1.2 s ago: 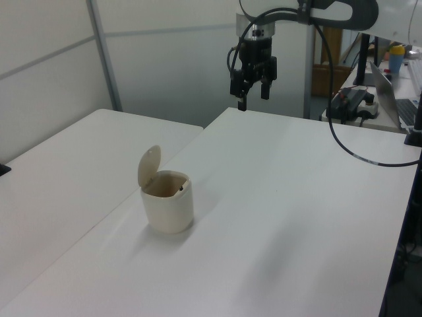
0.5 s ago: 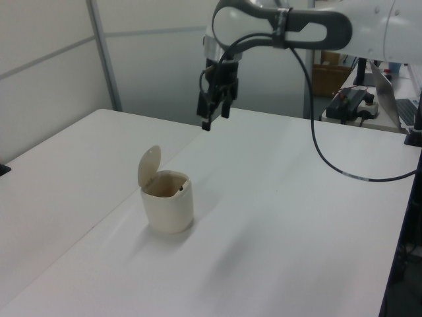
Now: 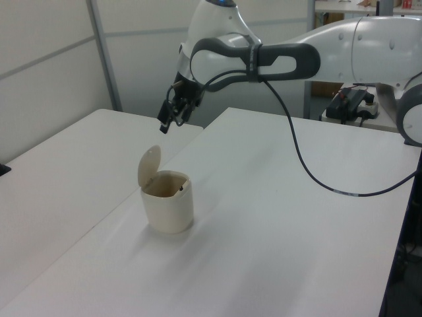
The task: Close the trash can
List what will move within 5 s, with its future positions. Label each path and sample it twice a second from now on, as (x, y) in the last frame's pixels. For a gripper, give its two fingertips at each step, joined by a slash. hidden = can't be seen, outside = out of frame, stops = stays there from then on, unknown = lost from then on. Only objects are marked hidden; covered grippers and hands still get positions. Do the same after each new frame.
cream trash can lid: (149, 166) (149, 166) (149, 166) (153, 168) (162, 178) (165, 183) stops
gripper: (184, 120)/(164, 131) (162, 125)/(145, 136) (147, 138)/(140, 143) (154, 154)/(153, 154) (167, 171)/(167, 171) (172, 180)/(172, 181) (174, 185)/(174, 185) (172, 176)/(170, 178) (193, 142)/(181, 153) (236, 121)/(217, 137) (239, 121)/(221, 136)

